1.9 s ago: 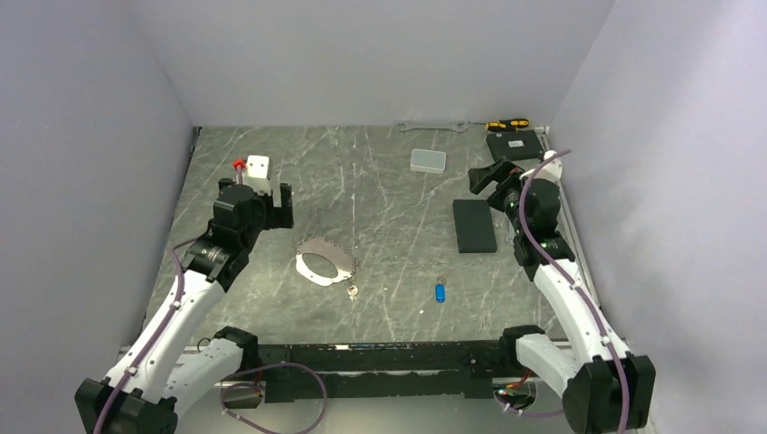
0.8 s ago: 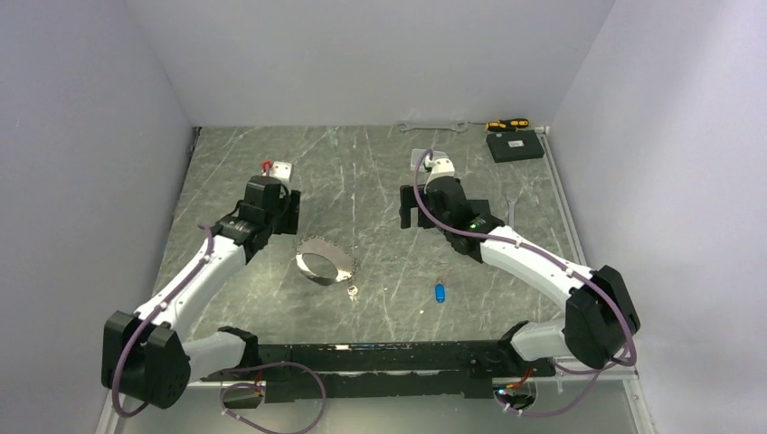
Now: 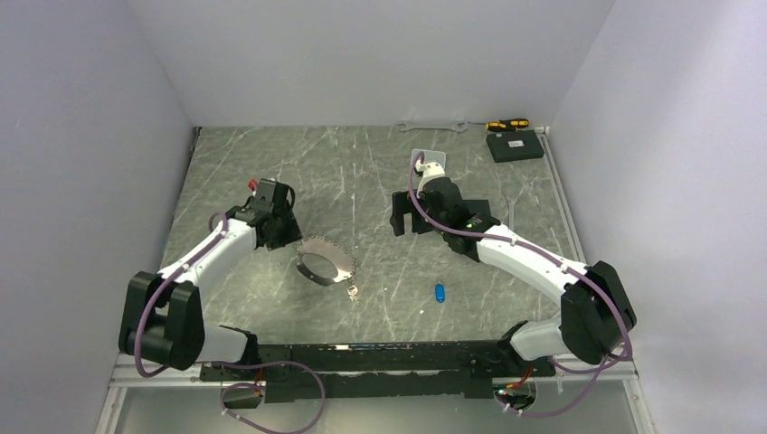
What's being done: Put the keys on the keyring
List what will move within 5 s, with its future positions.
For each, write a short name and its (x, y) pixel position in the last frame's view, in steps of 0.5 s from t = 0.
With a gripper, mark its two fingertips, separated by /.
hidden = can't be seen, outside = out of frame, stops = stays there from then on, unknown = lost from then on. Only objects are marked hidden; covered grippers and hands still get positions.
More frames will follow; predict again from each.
metal ring plate with keyrings: (326, 261) (326, 261) (326, 261) (326, 261) (327, 261) (327, 257) (327, 251) (323, 247) (319, 243) (326, 243) (331, 242)
robot's left gripper: (284, 243)/(297, 238) (289, 248)/(296, 245) (288, 245)/(295, 241) (289, 247)/(295, 244) (294, 245)/(294, 245) (297, 237)/(297, 237) (301, 227)/(301, 227) (304, 216)/(304, 216) (307, 219)/(307, 219) (313, 217)/(313, 217) (325, 215)/(325, 215)
robot's right gripper: (391, 220)/(423, 212) (390, 220)/(422, 213) (390, 220)/(422, 213) (390, 220)/(422, 213) (389, 221)/(421, 213) (389, 221)/(420, 213) (389, 221)/(421, 213) (384, 222)/(414, 211) (379, 223)/(405, 206) (372, 248)/(385, 217) (362, 271)/(368, 235)

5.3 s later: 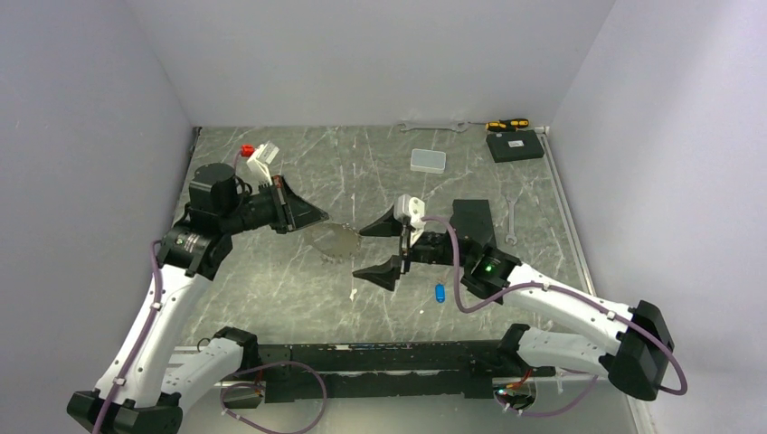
metal ring plate with keyrings: (332, 241) (334, 242) (336, 242) (337, 246) (333, 249) (337, 252) (338, 256) (343, 267) (346, 276) stops
robot's left gripper: (327, 214)/(327, 214) (329, 214)/(329, 214) (330, 216)/(330, 216) (331, 216)/(331, 216) (332, 220)/(332, 220) (326, 223)/(334, 222) (314, 213)/(329, 221) (330, 222)/(337, 244) (352, 245)/(353, 263) (357, 256)/(357, 256) (358, 250)/(358, 250)
robot's right gripper: (353, 272)/(359, 232) (347, 255)/(355, 224) (340, 246)/(347, 225) (344, 248)/(350, 227) (345, 238)/(347, 232) (345, 240)/(346, 239) (348, 243)/(348, 242) (353, 255)/(353, 254) (352, 258)/(352, 257) (355, 262)/(355, 260) (354, 265)/(357, 254)

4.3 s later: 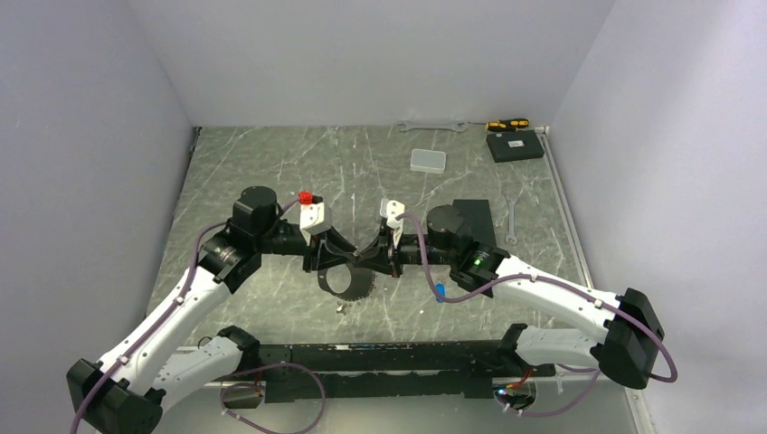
metal ring plate with keyrings: (346, 278) (348, 277) (351, 275) (350, 278) (349, 283) (348, 285) (348, 286) (349, 287) (362, 280) (357, 285) (358, 287)
robot's right gripper: (353, 261)/(354, 260) (353, 265)/(355, 256) (362, 265)/(365, 244) (363, 264)/(364, 250) (356, 261)/(356, 254) (357, 261)/(357, 258) (356, 262)/(356, 262) (358, 263)/(358, 263) (357, 263)/(357, 262) (357, 258)/(357, 258) (357, 255)/(357, 254)

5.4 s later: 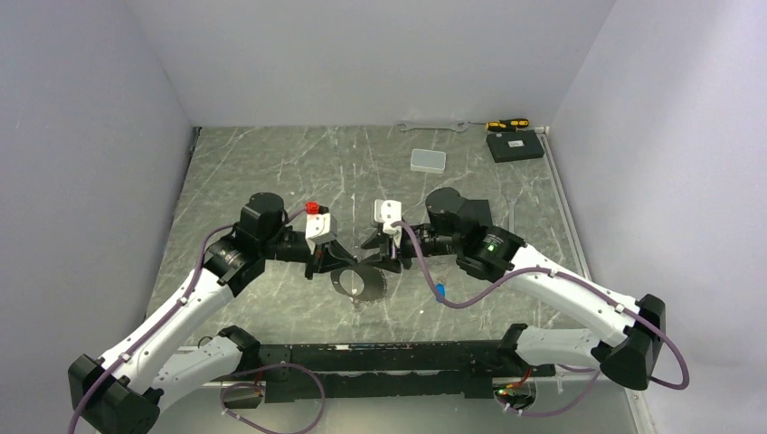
metal ring plate with keyrings: (358, 282) (357, 289) (356, 292) (357, 283) (363, 276) (367, 260) (362, 256) (364, 251) (367, 245) (358, 258) (357, 265)
robot's left gripper: (357, 263)/(357, 263) (357, 268)/(357, 268) (357, 269)/(357, 269) (357, 259)/(357, 274) (347, 234)/(351, 254) (357, 230)/(359, 240) (360, 231)/(360, 233) (362, 232)/(363, 236) (362, 235)/(362, 235) (357, 239)/(357, 239) (357, 242)/(357, 242)
robot's right gripper: (360, 262)/(361, 247) (360, 264)/(360, 246) (357, 264)/(356, 260) (359, 263)/(359, 263) (365, 251)/(365, 251) (364, 238)/(364, 237) (364, 232)/(364, 232) (361, 231)/(361, 231) (361, 231)/(361, 230) (359, 245)/(364, 227) (359, 242)/(363, 228)

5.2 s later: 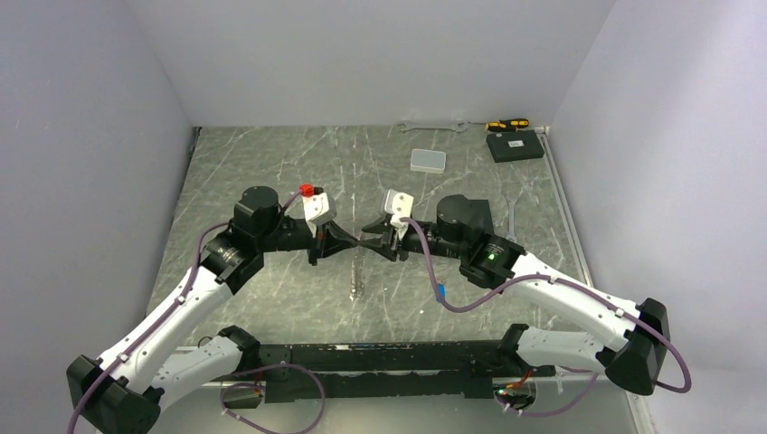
robot's left gripper: (357, 243)/(357, 243) (357, 244)/(357, 244) (356, 244)/(356, 244) (356, 243)/(356, 243) (351, 232)/(354, 249) (331, 219)/(344, 256) (345, 234)/(349, 260) (351, 238)/(353, 261) (353, 243)/(354, 254) stops
robot's right gripper: (359, 242)/(362, 230) (361, 242)/(362, 237) (360, 243)/(360, 243) (359, 244)/(359, 243) (362, 247)/(362, 246) (362, 248)/(362, 247) (359, 254)/(359, 254) stops

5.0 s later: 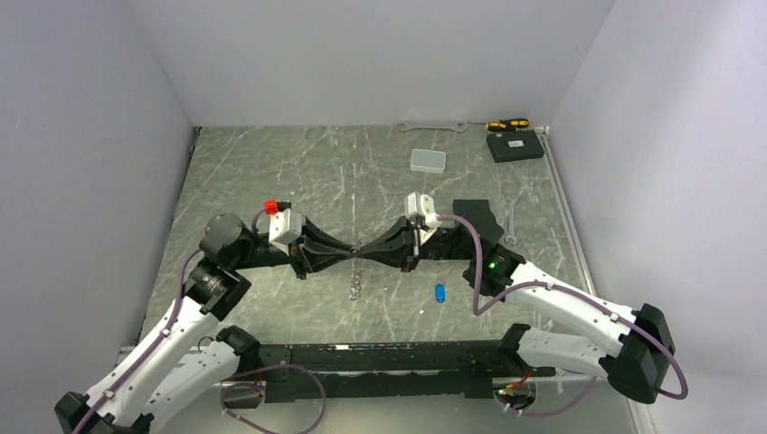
metal ring plate with keyrings: (356, 269) (356, 270) (356, 264) (357, 258) (347, 251) (341, 247) stops
robot's left gripper: (355, 249)/(355, 252) (355, 245)/(355, 252) (355, 248)/(355, 248) (353, 240)/(353, 240) (343, 231)/(343, 231) (335, 228)/(335, 228) stops
robot's right gripper: (356, 253)/(356, 253) (356, 252)/(356, 252) (355, 249)/(355, 249) (357, 258)/(359, 234) (369, 238)/(382, 217) (403, 241)/(425, 237) (424, 252)/(446, 255) (429, 268)/(447, 271) (431, 273)/(444, 276) (434, 276)/(444, 279) (438, 282)/(441, 282)

